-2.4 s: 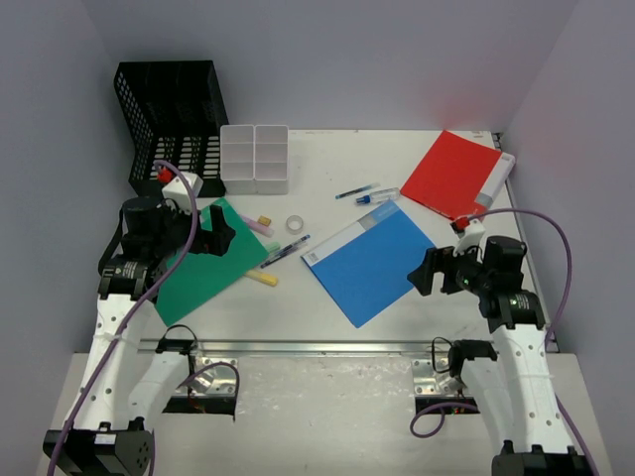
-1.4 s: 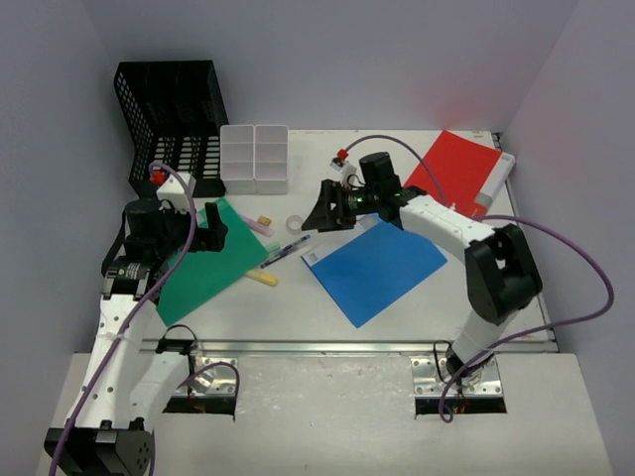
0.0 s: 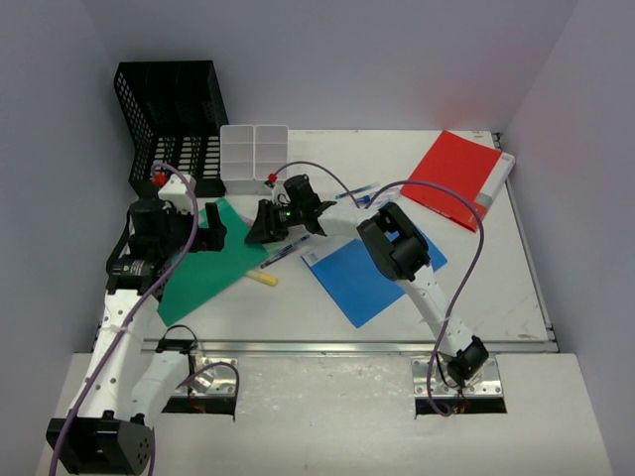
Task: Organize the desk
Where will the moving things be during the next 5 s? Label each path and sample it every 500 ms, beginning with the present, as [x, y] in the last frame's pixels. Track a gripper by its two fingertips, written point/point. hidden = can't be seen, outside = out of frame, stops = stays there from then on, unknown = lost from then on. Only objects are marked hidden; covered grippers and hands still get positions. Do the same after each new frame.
green folder: [196, 258] [194, 260] [204, 251] [209, 234] [230, 240] [265, 251] [289, 251] stops
robot's left gripper: [190, 227]/[225, 229] [190, 227]/[225, 230] [190, 228]/[225, 230] [198, 189]/[232, 195] [187, 157]/[224, 177] [198, 176]/[231, 201] [222, 194]/[242, 222] [232, 214]/[246, 238] [232, 218]/[248, 243] [240, 234]/[253, 260] [246, 237]/[252, 252]
robot's right gripper: [245, 242]/[253, 243] [246, 247]/[247, 247] [258, 234]/[258, 234] [255, 210]/[255, 210] [266, 210]/[266, 210] [286, 208]/[286, 208] [293, 215]/[292, 215] [287, 224]/[287, 224] stops

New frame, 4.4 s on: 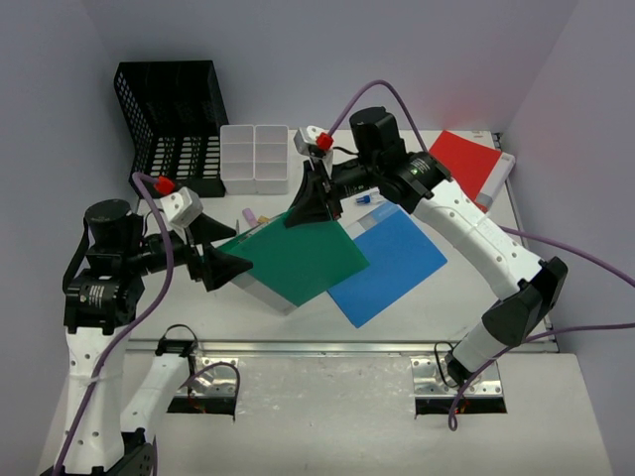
green folder: [288, 255] [286, 254] [287, 257] [232, 234] [157, 169] [136, 105] [126, 75] [122, 61] [117, 48] [120, 47] [111, 59]
robot's left gripper: [240, 232]/[252, 258] [244, 236]/[252, 254] [249, 244]/[250, 246] [216, 233]/[217, 234] [132, 169]/[135, 170] [114, 98]/[117, 99] [98, 44]/[101, 44] [56, 10]/[60, 10] [87, 33]/[90, 33] [89, 37]/[92, 38] [85, 54]/[88, 54]
robot's right gripper: [284, 223]/[284, 223] [283, 222]/[283, 222] [282, 223]/[282, 222] [288, 221]/[287, 182] [308, 228]/[312, 185] [311, 237]/[315, 196] [312, 244]/[314, 204] [311, 248]/[313, 209] [308, 253]/[308, 217] [306, 255]/[306, 220] [305, 255]/[304, 221]

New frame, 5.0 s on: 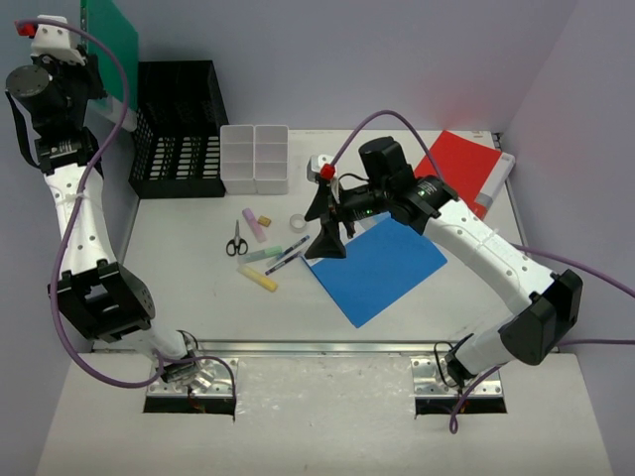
green folder: [111, 59] [115, 96] [123, 105] [121, 106] [128, 103] [131, 109] [129, 115] [132, 117] [138, 116] [139, 115] [130, 113]
robot's left gripper: [85, 54]/[88, 54] [94, 91]/[97, 91] [101, 101]/[104, 101] [104, 95]/[106, 96] [110, 89]/[112, 90] [116, 96]/[118, 96] [115, 107]/[117, 107] [100, 107]/[130, 105] [72, 72]/[105, 68] [143, 133]/[150, 133] [125, 122]/[142, 118]
robot's right gripper: [305, 255]/[304, 221] [304, 255]/[303, 222] [304, 255]/[303, 222] [304, 255]/[303, 223] [304, 257]/[302, 225] [305, 257]/[304, 225] [304, 257]/[303, 226] [304, 258]/[303, 227] [306, 259]/[306, 228] [328, 254]/[336, 225] [335, 246]/[346, 221]

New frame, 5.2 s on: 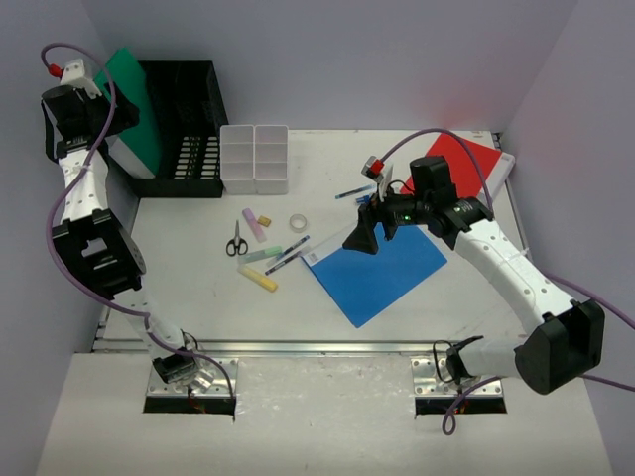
robot's left gripper: [114, 116]/[136, 109] [120, 119]/[146, 116] [247, 196]/[261, 209] [289, 261]/[298, 271] [295, 276]/[306, 278] [300, 277]/[312, 277] [309, 273]/[320, 273] [309, 273]/[321, 273] [303, 272]/[317, 275] [298, 259]/[312, 268] [298, 281]/[311, 288]
robot's right gripper: [343, 244]/[357, 222] [373, 246]/[394, 235] [405, 237]/[425, 237] [422, 227]/[437, 232] [421, 218]/[428, 222] [413, 220]/[422, 224] [403, 223]/[406, 225] [408, 218]/[408, 218] [408, 213]/[408, 213] [412, 211]/[412, 211] [414, 208]/[414, 208]

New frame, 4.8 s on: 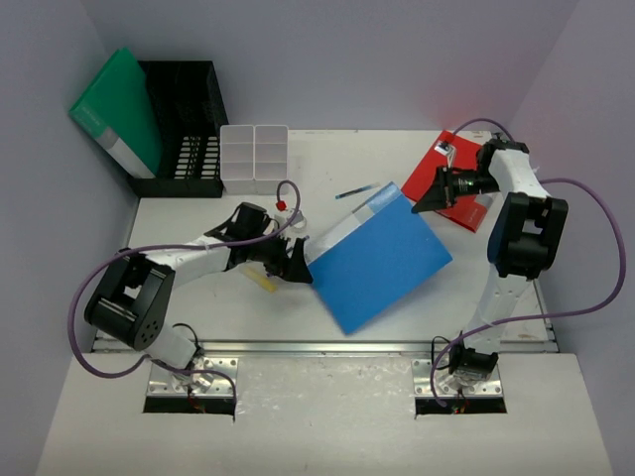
blue folder: [374, 258] [383, 262] [382, 261] [384, 270] [384, 279] [382, 257] [385, 252] [383, 243] [378, 243] [377, 251] [371, 249]
clear glue bottle with blue cap: [377, 199] hidden hidden hidden hidden [423, 298] [429, 290] [432, 283] stops
robot's left gripper: [299, 273]/[312, 281] [303, 264]/[316, 273] [340, 211]/[347, 223] [357, 239]/[356, 252] [355, 258]/[355, 261] [351, 243]/[351, 246] [346, 241]/[346, 244] [345, 241]/[345, 244] [335, 241]/[336, 254] [338, 257]/[339, 266] [337, 259]/[337, 261]
robot's right gripper: [413, 210]/[413, 210] [415, 207]/[415, 207] [410, 205]/[410, 205] [400, 209]/[400, 209] [398, 210]/[398, 210] [398, 216]/[403, 199] [400, 195]/[404, 167] [391, 227]/[391, 197] [380, 221]/[380, 218] [375, 228]/[375, 225] [376, 243]/[376, 210]

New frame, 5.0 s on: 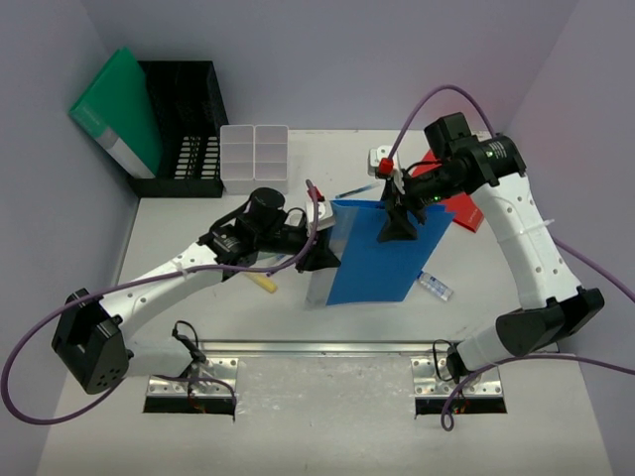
blue folder: [375, 252] [321, 204] [236, 101] [145, 54] [123, 38] [134, 71] [140, 90] [149, 92] [160, 104] [164, 112] [164, 117]
robot's left gripper: [339, 259]/[340, 262] [285, 221]/[286, 224] [227, 139]/[230, 141] [138, 71]/[142, 71] [115, 49]/[119, 49] [134, 89]/[137, 89] [142, 114]/[145, 114] [145, 108]/[148, 108] [167, 132]/[170, 132] [170, 139]/[172, 140] [169, 145]/[182, 147]
robot's right gripper: [376, 238]/[375, 216] [364, 203]/[378, 170] [361, 192]/[383, 167] [356, 190]/[377, 166] [353, 202]/[371, 178] [352, 209]/[370, 186] [352, 212]/[370, 190] [352, 213]/[369, 191] [352, 219]/[368, 197] stops

